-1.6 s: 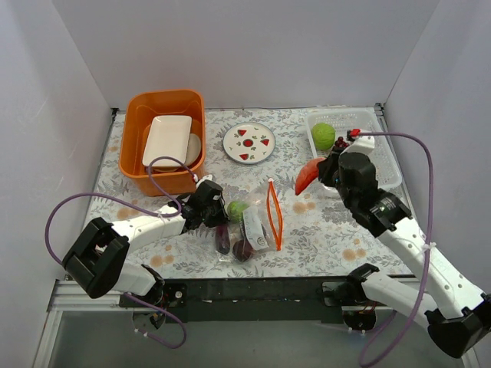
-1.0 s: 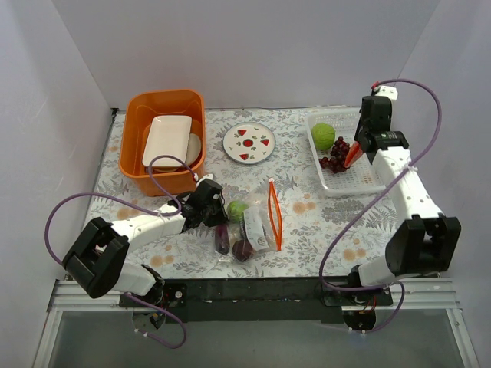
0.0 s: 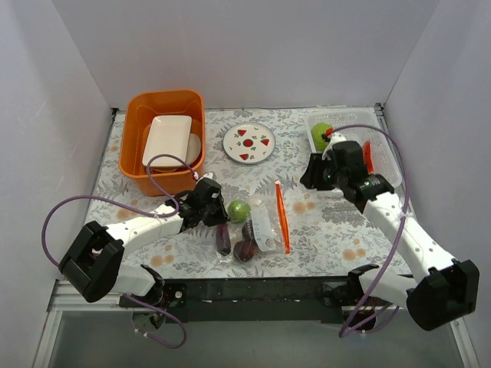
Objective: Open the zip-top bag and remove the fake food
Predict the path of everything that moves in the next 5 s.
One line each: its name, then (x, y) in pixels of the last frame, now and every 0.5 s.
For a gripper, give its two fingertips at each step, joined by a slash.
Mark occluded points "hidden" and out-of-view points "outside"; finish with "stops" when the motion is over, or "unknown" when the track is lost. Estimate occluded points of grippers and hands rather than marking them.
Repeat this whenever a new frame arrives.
dark red apple: (251, 229) (251, 230) (252, 230) (253, 230) (254, 230) (255, 228) (260, 222) (263, 214) (268, 209) (274, 202) (312, 168)
left gripper: (226, 222)/(229, 219) (229, 223)/(232, 220) (233, 225)/(235, 222) (237, 229)/(240, 227) (240, 235)/(243, 232) (241, 239)/(244, 236) (234, 236)/(237, 233) stops
right gripper: (301, 180)/(308, 188) (295, 193)/(301, 199) (288, 205)/(294, 210) (279, 212)/(284, 219) (265, 216)/(270, 227) (254, 218)/(260, 233) (255, 214)/(260, 230) (261, 205)/(264, 227) (266, 199)/(269, 224) (273, 193)/(276, 219) (314, 158)/(309, 182)

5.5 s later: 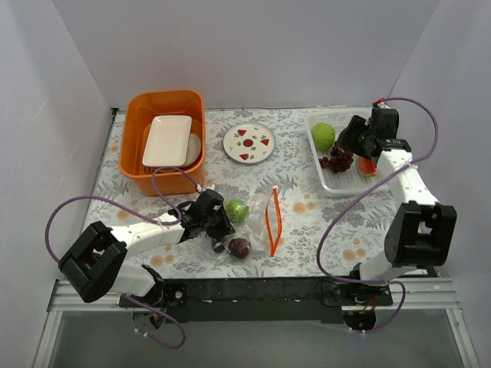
dark red plum: (239, 248) (239, 248) (239, 248) (239, 248) (239, 247) (239, 246) (238, 246) (243, 242) (253, 236) (269, 221) (303, 190)
purple eggplant: (218, 232) (219, 232) (219, 232) (220, 228) (221, 228) (224, 223) stops
left gripper: (231, 234)/(234, 231) (232, 231)/(236, 228) (231, 230)/(234, 227) (229, 250)/(231, 247) (227, 254)/(229, 251) (228, 254)/(230, 251) (227, 255)/(229, 252) (227, 256)/(229, 253) (226, 255)/(228, 252) (224, 253)/(226, 250) (222, 253)/(224, 250)
right gripper: (345, 130)/(339, 146) (350, 115)/(338, 138) (325, 155)/(316, 170) (278, 215)/(281, 223) (272, 215)/(275, 232) (255, 223)/(258, 243) (239, 234)/(245, 252) (239, 232)/(246, 250) (250, 224)/(253, 245) (267, 209)/(268, 233) (302, 178)/(299, 203)

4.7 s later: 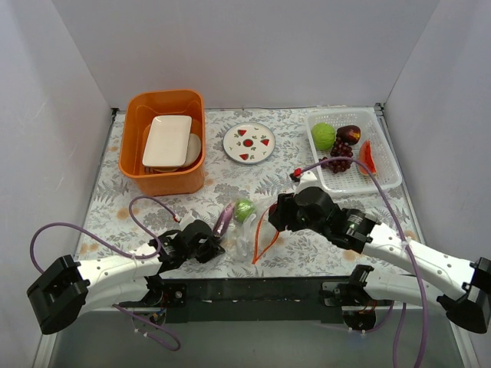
dark red plum: (277, 212) (326, 170) (345, 181) hidden (338, 180) stops
purple eggplant: (223, 221) (223, 221) (223, 221) (222, 224) (221, 225) (224, 223) (221, 232) (217, 239) (216, 238) (222, 241) (225, 242)
left gripper: (222, 253)/(225, 250) (221, 252)/(223, 249) (221, 249)/(224, 246) (230, 224)/(232, 220) (236, 211)/(239, 207) (238, 212)/(241, 208) (231, 222)/(234, 218) (227, 221)/(230, 217) (229, 220)/(232, 217) (231, 223)/(233, 220) (232, 224)/(234, 220)
right gripper: (276, 201)/(275, 225) (324, 159)/(320, 183) (341, 165)/(338, 181) (305, 196)/(308, 206) (281, 217)/(287, 225) (273, 225)/(280, 233) (272, 216)/(278, 229) (268, 207)/(274, 225) (258, 208)/(264, 226) (247, 205)/(253, 223) (244, 202)/(249, 219)

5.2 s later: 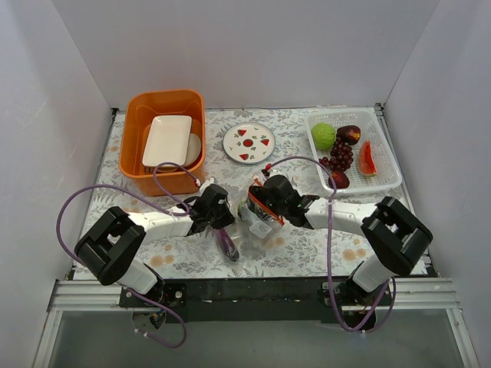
dark red plum: (338, 180) (338, 180) (338, 180) (340, 180) (345, 179) (356, 176) stops
small bumpy green fruit: (249, 210) (268, 197) (313, 179) (339, 171) (335, 178) hidden (339, 181) stops
left gripper: (232, 223)/(235, 219) (229, 221)/(232, 217) (230, 217)/(233, 212) (230, 213)/(235, 207) (229, 211)/(239, 203) (215, 229)/(223, 223) (205, 248)/(213, 243) (210, 249)/(215, 245) (215, 248)/(218, 245) (217, 248)/(219, 245) (215, 244)/(218, 240)
right gripper: (245, 200)/(251, 218) (266, 186)/(264, 210) (314, 167)/(309, 189) (343, 154)/(337, 174) (341, 150)/(338, 169) (289, 200)/(299, 206) (266, 214)/(276, 217) (260, 217)/(268, 225) (255, 219)/(260, 232) (241, 220)/(248, 235) (235, 220)/(241, 235)

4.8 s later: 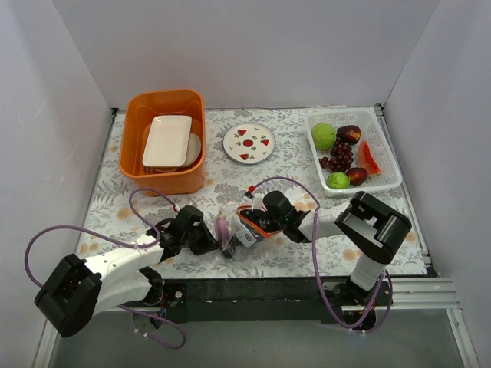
clear zip-top bag with orange zipper: (241, 233) (238, 233) (234, 231) (232, 230) stops
purple eggplant: (225, 235) (219, 234) (219, 231) (222, 228) (223, 227) (224, 227) (227, 227) (230, 226) (234, 223) (236, 221) (239, 220)
left gripper: (217, 248)/(219, 245) (213, 239)/(216, 235) (214, 239)/(216, 236) (214, 237)/(216, 234) (212, 239)/(215, 236) (212, 242)/(214, 239) (213, 242)/(215, 239) (208, 237)/(211, 233) (204, 233)/(207, 228) (204, 231)/(208, 225) (206, 230)/(209, 224)
right gripper: (235, 220)/(242, 234) (235, 221)/(240, 235) (228, 219)/(233, 233) (223, 218)/(228, 233) (218, 218)/(224, 234) (219, 218)/(225, 234) (221, 219)/(229, 235) (225, 219)/(232, 239) (231, 214)/(238, 238) (232, 211)/(238, 237) (239, 211)/(243, 238)

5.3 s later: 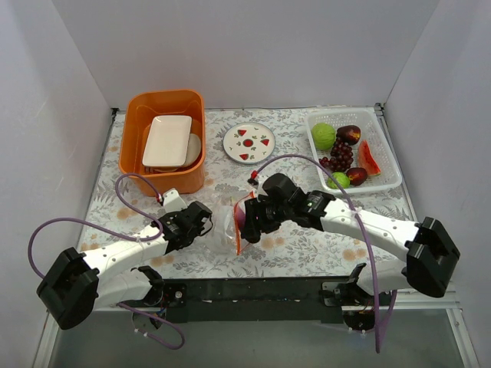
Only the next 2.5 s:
clear zip-top bag with orange zipper: (229, 225) (234, 223) (237, 221) stops
purple eggplant: (244, 220) (267, 210) (295, 195) (338, 153) (331, 158) (331, 155)
left gripper: (206, 228)/(210, 222) (207, 226)/(211, 220) (207, 222)/(211, 217) (209, 223)/(211, 217) (218, 214)/(205, 186) (232, 201)/(214, 173)
right gripper: (246, 211)/(250, 239) (270, 206)/(274, 234) (296, 195)/(298, 222) (339, 149)/(335, 171) (328, 147)/(338, 166) (297, 181)/(323, 193)

